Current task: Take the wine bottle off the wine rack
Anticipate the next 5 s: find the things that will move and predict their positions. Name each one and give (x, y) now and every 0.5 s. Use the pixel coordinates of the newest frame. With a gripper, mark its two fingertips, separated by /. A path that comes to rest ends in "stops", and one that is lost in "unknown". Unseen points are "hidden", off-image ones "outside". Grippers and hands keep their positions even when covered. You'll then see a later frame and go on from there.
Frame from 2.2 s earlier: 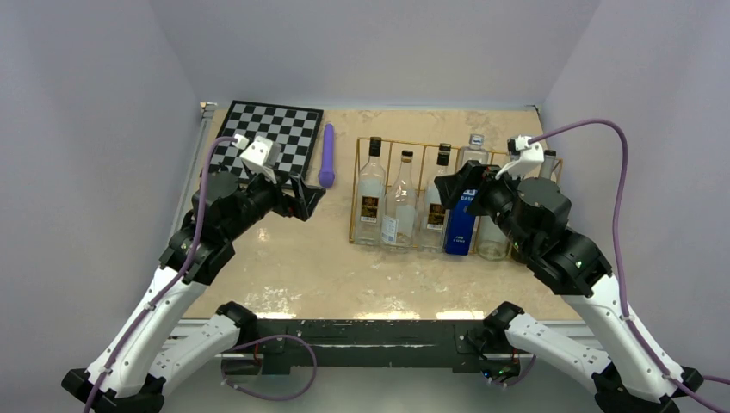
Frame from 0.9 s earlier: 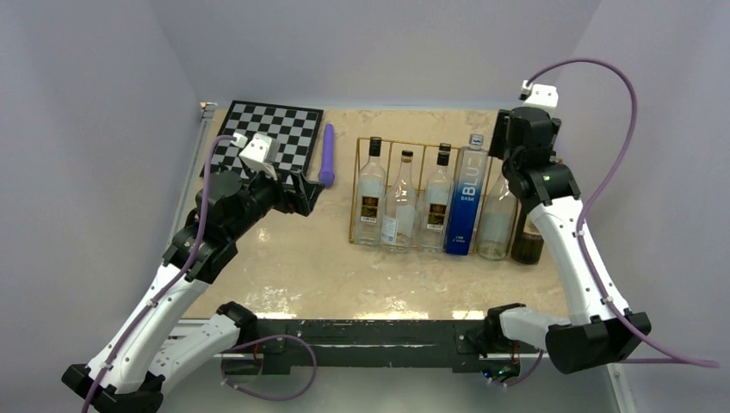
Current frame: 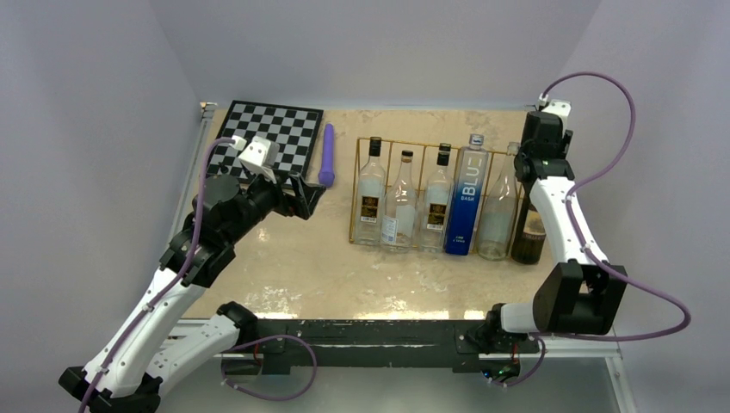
dark green wine bottle: (534, 216) (534, 216) (532, 211) (529, 206) (526, 200) (451, 190) (369, 186) (297, 183) (305, 186) (310, 187) (311, 186)
robot's left gripper: (291, 173)/(323, 186) (292, 173)/(324, 186) (293, 173)/(324, 186) (293, 173)/(325, 186) (290, 173)/(321, 186) (280, 174)/(312, 186) (213, 183)/(250, 182) (200, 186)/(237, 181) (203, 185)/(240, 180) (212, 182)/(250, 179) (220, 180)/(258, 178)
robot's right gripper: (537, 157)/(557, 161) (545, 164)/(555, 166) (546, 159)/(557, 160) (559, 161)/(571, 164) (537, 144)/(551, 145) (443, 148)/(454, 142) (321, 149)/(327, 141) (280, 155)/(285, 147) (287, 164)/(292, 155) (291, 161)/(302, 147) (315, 138)/(333, 123)

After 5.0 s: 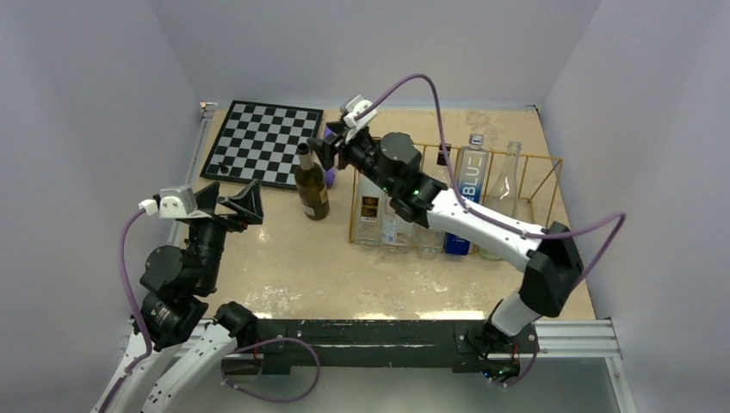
clear unlabelled wine bottle: (498, 209) (498, 209) (498, 209) (498, 209) (499, 209) (501, 211) (506, 212) (517, 218) (489, 220) (431, 226) (364, 233)
robot's left gripper: (218, 181)/(256, 178) (252, 173)/(289, 177) (271, 174)/(307, 181) (269, 174)/(305, 182) (270, 174)/(306, 182) (267, 174)/(303, 181) (265, 173)/(301, 180) (263, 173)/(299, 180) (258, 173)/(294, 179) (241, 174)/(279, 177) (207, 183)/(245, 177)
robot's right gripper: (309, 139)/(326, 124) (427, 147)/(451, 142) (497, 159)/(520, 161) (506, 159)/(525, 163) (501, 165)/(519, 168) (509, 168)/(522, 170) (518, 172)/(532, 174) (523, 178)/(538, 178) (490, 183)/(504, 180) (437, 189)/(448, 182) (356, 199)/(364, 189)

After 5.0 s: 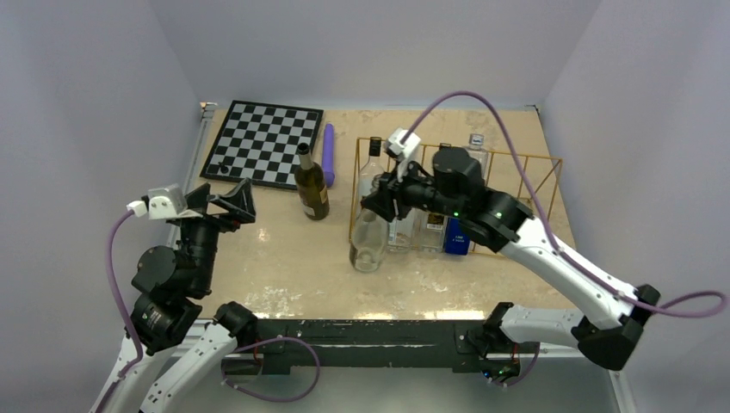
clear unlabelled wine bottle: (371, 233) (332, 228) (306, 222) (300, 220) (268, 200) (265, 195) (261, 190) stops
robot's left gripper: (209, 182)/(247, 177) (198, 186)/(235, 177) (198, 185)/(235, 177) (198, 187)/(235, 179) (180, 193)/(216, 183) (180, 192)/(216, 183) (182, 192)/(218, 183) (183, 191)/(220, 182) (201, 183)/(238, 178) (239, 174)/(276, 176) (241, 175)/(277, 178)
robot's right gripper: (363, 199)/(371, 189) (301, 202)/(307, 191) (286, 202)/(291, 190) (277, 196)/(282, 184) (244, 175)/(250, 164) (238, 171)/(244, 160) (233, 165)/(240, 155) (220, 143)/(235, 120) (299, 138)/(322, 114) (423, 160)/(461, 150) (457, 163)/(492, 162)

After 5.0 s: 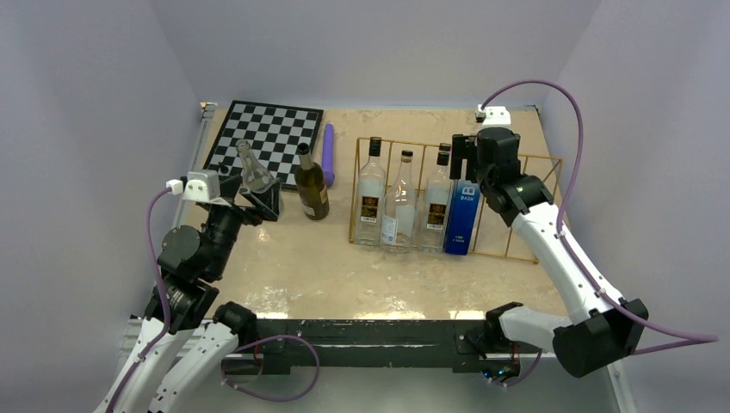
blue square bottle: (465, 197) (466, 197) (472, 198) (470, 211) (454, 232) (386, 245) (372, 253) (372, 253) (372, 253) (367, 252) (337, 244)
robot's left gripper: (241, 175)/(278, 178) (237, 175)/(274, 178) (237, 175)/(274, 178) (242, 175)/(279, 178) (266, 178)/(298, 189) (283, 194)/(311, 213) (308, 200)/(327, 223) (324, 198)/(341, 222) (345, 205)/(357, 233) (369, 213)/(380, 235) (378, 219)/(384, 231)
robot's right gripper: (458, 162)/(493, 161) (458, 165)/(489, 166) (467, 170)/(490, 170) (461, 191)/(485, 186) (446, 211)/(467, 200) (381, 235)/(393, 215) (366, 249)/(374, 227) (365, 248)/(376, 216) (396, 247)/(413, 205) (413, 242)/(436, 204) (417, 238)/(442, 202)

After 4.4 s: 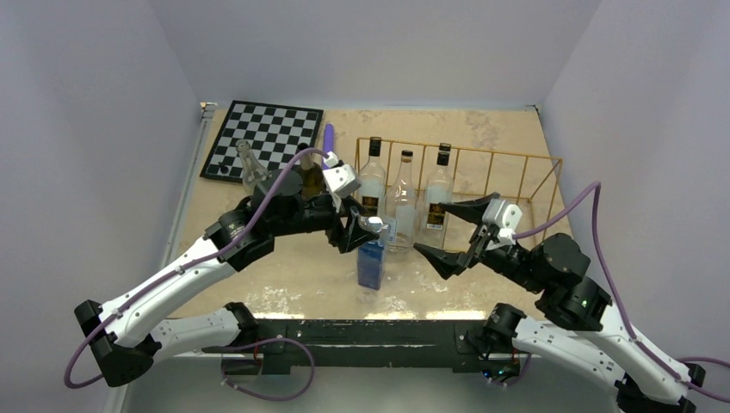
blue square bottle: (372, 253) (342, 245) (313, 237) (268, 230) (223, 231) (209, 209) (206, 189) (204, 183) stops
robot's left gripper: (367, 212)/(378, 234) (377, 219)/(384, 232) (337, 215)/(347, 225) (245, 200)/(261, 201) (184, 192)/(200, 186) (173, 167)/(187, 160) (169, 148)/(183, 142) (171, 138)/(185, 133) (154, 125)/(191, 112) (182, 121)/(221, 110) (289, 181)/(313, 197)
robot's right gripper: (413, 242)/(436, 203) (417, 237)/(442, 202) (419, 235)/(446, 202) (422, 234)/(450, 202) (424, 235)/(452, 202) (424, 238)/(451, 205) (414, 241)/(438, 208) (410, 239)/(435, 205) (408, 236)/(433, 203) (409, 214)/(441, 194) (421, 187)/(459, 177)

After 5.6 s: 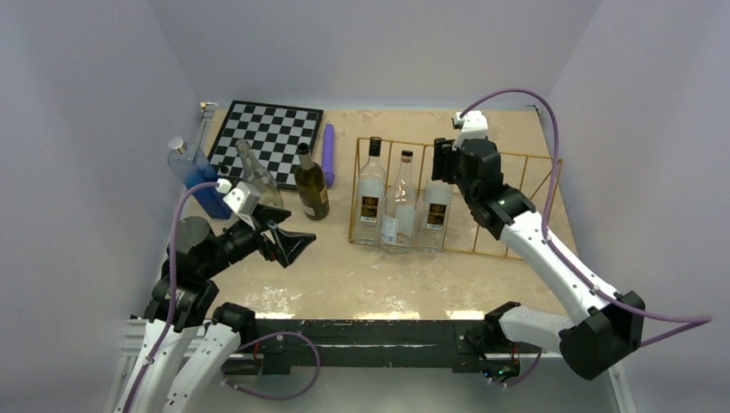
clear bottle with black and gold label: (436, 203) (436, 203) (436, 199) (438, 206) (416, 234) (369, 252) (346, 255) (338, 256) stops
robot's left gripper: (291, 213)/(314, 234) (277, 209)/(304, 226) (272, 208)/(301, 224) (270, 208)/(299, 223) (264, 207)/(295, 220) (248, 206)/(282, 214) (248, 206)/(282, 214) (250, 207)/(283, 215) (270, 207)/(299, 223) (303, 215)/(323, 237) (339, 224)/(352, 237)
robot's right gripper: (436, 158)/(459, 155) (432, 157)/(450, 155) (440, 159)/(451, 158) (446, 182)/(456, 178) (416, 216)/(424, 207) (363, 234)/(368, 224) (331, 237)/(335, 227) (325, 227)/(332, 214) (331, 230)/(348, 198) (373, 221)/(398, 186) (386, 222)/(413, 189)

